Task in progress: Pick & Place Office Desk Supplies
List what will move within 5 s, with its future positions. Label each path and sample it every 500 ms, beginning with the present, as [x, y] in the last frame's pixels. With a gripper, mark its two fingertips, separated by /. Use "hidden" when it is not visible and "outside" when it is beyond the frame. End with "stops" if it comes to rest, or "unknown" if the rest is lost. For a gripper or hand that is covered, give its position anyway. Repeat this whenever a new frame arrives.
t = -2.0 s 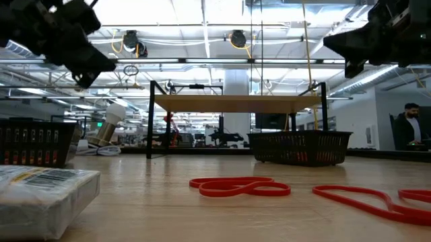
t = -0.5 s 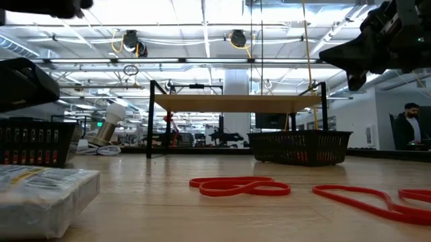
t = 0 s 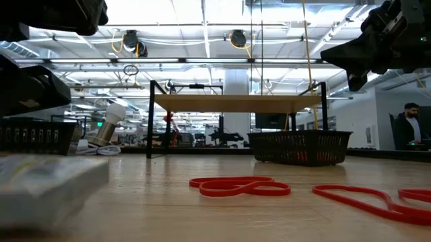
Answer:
plastic-wrapped white and yellow pack: [43, 191] [27, 3] [88, 2] [149, 1] [178, 2] [187, 5] [196, 8] hidden hidden hidden hidden
robot's left gripper: outside outside outside outside [186, 4]/outside [193, 15]/[189, 8] [194, 15]/[191, 9] [192, 15]/[189, 9] [189, 5]/outside [147, 18]/[139, 10] [138, 32]/[138, 32]
robot's right gripper: [327, 59]/[327, 59] [328, 58]/[328, 58] [323, 44]/[322, 44] outside [261, 2]/outside [243, 9]/outside [237, 4]/outside outside outside outside outside

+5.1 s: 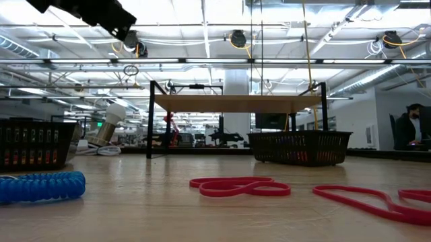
robot's left gripper: [136, 21]/[135, 21] [136, 39]/[135, 39] [142, 53]/[142, 53] [143, 51]/[143, 51] [141, 55]/[141, 55] [143, 52]/[142, 51] [142, 52]/[142, 52] [143, 45]/[143, 44] [130, 42]/[130, 41] [134, 52]/[134, 51] [138, 69]/[138, 69]
robot's right gripper: outside outside outside outside outside outside outside/[430, 55] outside [347, 5]/[347, 5] [339, 18]/[339, 18] [328, 42]/[328, 42]

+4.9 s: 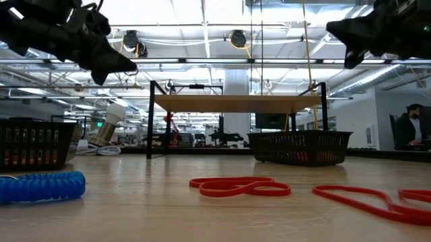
robot's left gripper: [137, 66]/[137, 65] [133, 69]/[133, 69] [139, 51]/[138, 50] [135, 53]/[135, 52] [136, 36]/[135, 36] [147, 69]/[146, 69] [159, 99]/[154, 94] [116, 119]/[78, 102] [189, 102]/[176, 86] [245, 175]/[238, 178] [231, 205]/[225, 216]
robot's right gripper: [331, 35]/[331, 35] [320, 52]/[320, 52] [317, 68]/[317, 68] [317, 66]/[317, 67] [319, 61]/[318, 62] stops

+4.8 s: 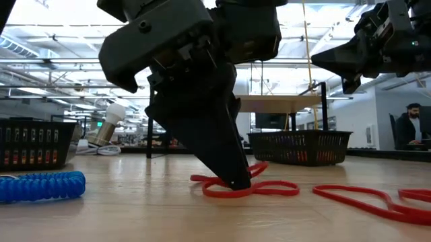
red rubber band: [244, 183] hidden hidden hidden [67, 61] [30, 108] [21, 115] [25, 113] [31, 102] [33, 119] [34, 126]
robot's left gripper: [231, 203]/[224, 217] [226, 203]/[225, 204] outside outside [67, 67]/[67, 67] [32, 106]/[32, 106] [22, 120]/[22, 119] [37, 121]/[19, 112] [75, 87]/[54, 73] [97, 29]/[84, 14] [111, 1]/[110, 0]
robot's right gripper: [319, 62]/[319, 63] [319, 62]/[319, 62] [319, 62]/[319, 63] [319, 62]/[319, 62] [319, 51]/[319, 52] [303, 62]/[303, 62] [303, 56]/[303, 56] stops

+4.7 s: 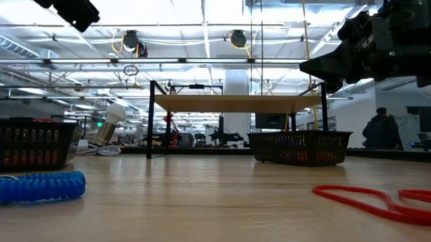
robot's left gripper: [99, 19]/[91, 12] outside [106, 12]/[106, 12] [104, 43]/[104, 43] [107, 69]/[107, 69] [111, 76]/[111, 76] [109, 85]/[109, 85] [115, 65]/[115, 65] [114, 78]/[113, 78] [116, 70]/[115, 69] [114, 76]/[114, 75]
robot's right gripper: [302, 54]/[302, 54] [302, 51]/[302, 51] [309, 40]/[309, 40] [318, 37]/[318, 37] [323, 42]/[323, 42] [322, 50]/[322, 50] [320, 64]/[320, 64] [318, 76]/[318, 76] [306, 76]/[306, 76] [248, 28]/[248, 28] [170, 49]/[176, 58]

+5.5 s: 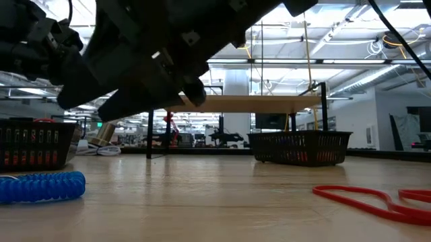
blue spiral coil keychain: [38, 187] [42, 188] [103, 171] [110, 62] hidden [301, 42] [296, 68] [296, 104] [298, 119] [299, 120] [294, 141]
robot's left gripper: [113, 77]/[113, 76] [113, 75]/[113, 74] [113, 74]/[112, 73] [112, 74]/[112, 72] [112, 70]/[111, 68] [112, 70]/[111, 68] [116, 70]/[116, 69] stops
robot's right gripper: [127, 94]/[145, 105] [138, 156]/[154, 155] [174, 169]/[175, 169] [159, 52]/[160, 53] outside [295, 1]/[295, 2] [298, 54]/[298, 55] [298, 86]/[298, 86] [299, 100]/[299, 100] [299, 100]/[299, 101] [295, 91]/[300, 96]

